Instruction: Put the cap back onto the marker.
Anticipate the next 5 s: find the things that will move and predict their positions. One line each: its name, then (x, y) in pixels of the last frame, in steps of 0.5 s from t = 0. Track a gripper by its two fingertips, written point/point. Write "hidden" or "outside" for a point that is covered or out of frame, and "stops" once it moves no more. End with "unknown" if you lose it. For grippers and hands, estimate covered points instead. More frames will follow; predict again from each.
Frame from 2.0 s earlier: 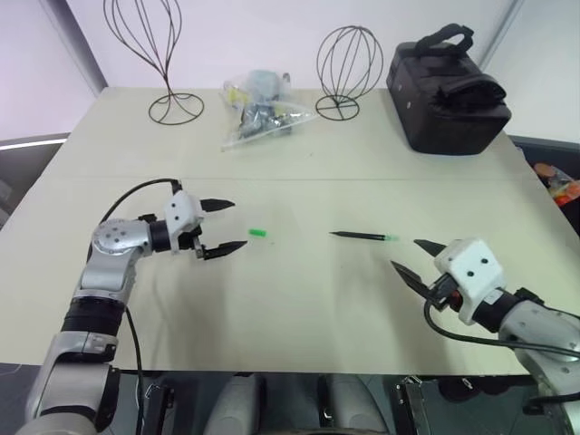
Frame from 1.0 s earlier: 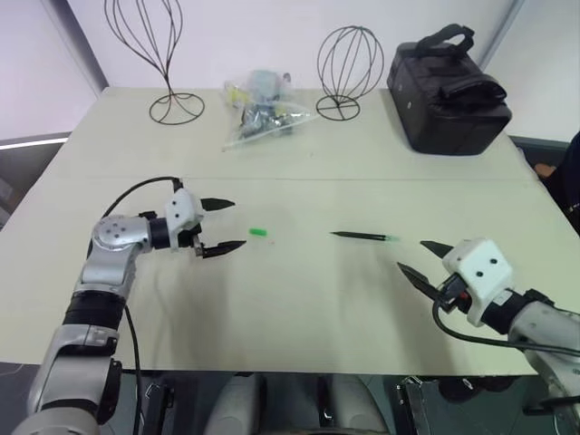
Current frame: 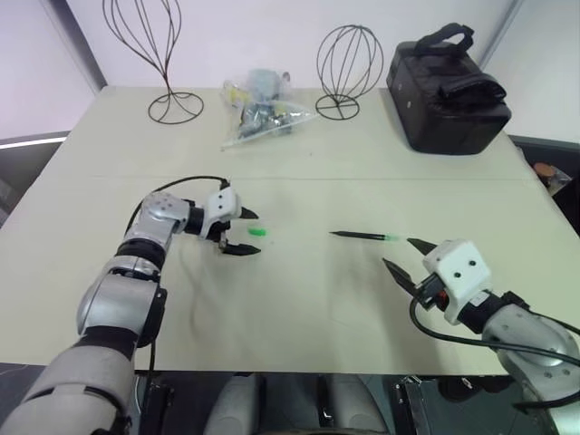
green marker cap: (257, 233) (258, 233) (258, 233) (264, 227) (271, 218) (265, 220) (260, 223) (256, 225) (253, 222) (251, 220) (259, 220)
left gripper: (259, 217)/(262, 251) (261, 224)/(263, 245) (262, 230)/(264, 239) (269, 225)/(270, 231) (275, 215)/(276, 222) (270, 217)/(271, 224) (264, 219)/(265, 227) (260, 220)/(261, 229) (258, 218)/(259, 226) (256, 215)/(258, 224) (264, 216)/(265, 224)
right gripper: (406, 238)/(382, 258) (408, 236)/(384, 256) (410, 234)/(386, 253) (406, 226)/(384, 247) (400, 220)/(386, 243) (400, 227)/(389, 246) (393, 224)/(384, 243) (382, 222)/(375, 241) (378, 227)/(374, 240) (373, 232)/(372, 239) (372, 227)/(371, 233)

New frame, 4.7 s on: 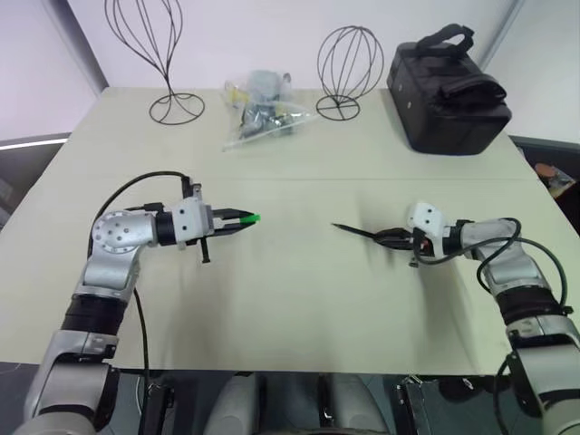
green marker cap: (250, 218) (265, 222) (278, 219) (281, 217) (285, 216) (287, 215) (291, 216) (292, 217) stops
black marker: (365, 234) (361, 224) (356, 218) (346, 218) (336, 218) (332, 218) (330, 218) (328, 219) stops
left gripper: (255, 214)/(256, 222) (270, 218)/(271, 226) (283, 215)/(283, 223) (286, 213)/(286, 222) (289, 212)/(289, 220) (292, 212)/(292, 220) (296, 213)/(296, 221) stops
right gripper: (373, 234)/(372, 240) (372, 222)/(371, 229) (368, 216)/(367, 222) (360, 216)/(359, 222) (351, 216)/(351, 223) (348, 216)/(347, 223) (347, 216)/(346, 223) (346, 216)/(345, 224) stops

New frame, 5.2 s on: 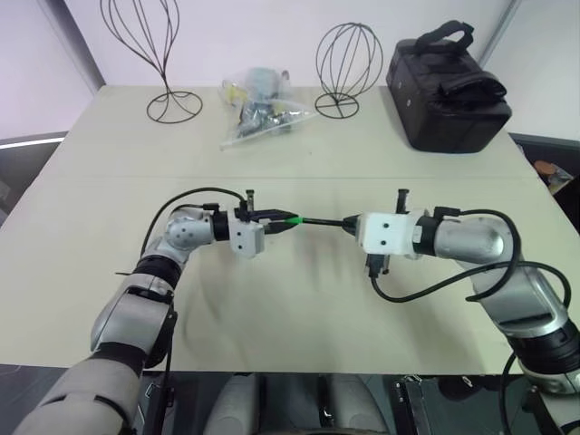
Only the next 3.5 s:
green marker cap: (294, 220) (294, 221) (288, 228) (306, 225) (356, 202) (406, 198) (425, 229) (426, 234)
black marker: (325, 222) (326, 223) (320, 229) (335, 230) (377, 219) (417, 226) (433, 258) (434, 263)
left gripper: (299, 216)/(299, 224) (300, 216)/(300, 225) (306, 211)/(305, 233) (295, 200)/(298, 240) (266, 198)/(281, 232) (239, 198)/(267, 224) (233, 215)/(263, 236) (238, 228)/(266, 249)
right gripper: (343, 219)/(342, 227) (343, 220)/(342, 228) (337, 226)/(337, 234) (351, 230)/(350, 237) (390, 226)/(386, 231) (426, 237)/(419, 240) (438, 265)/(431, 267) (452, 268)/(424, 272)

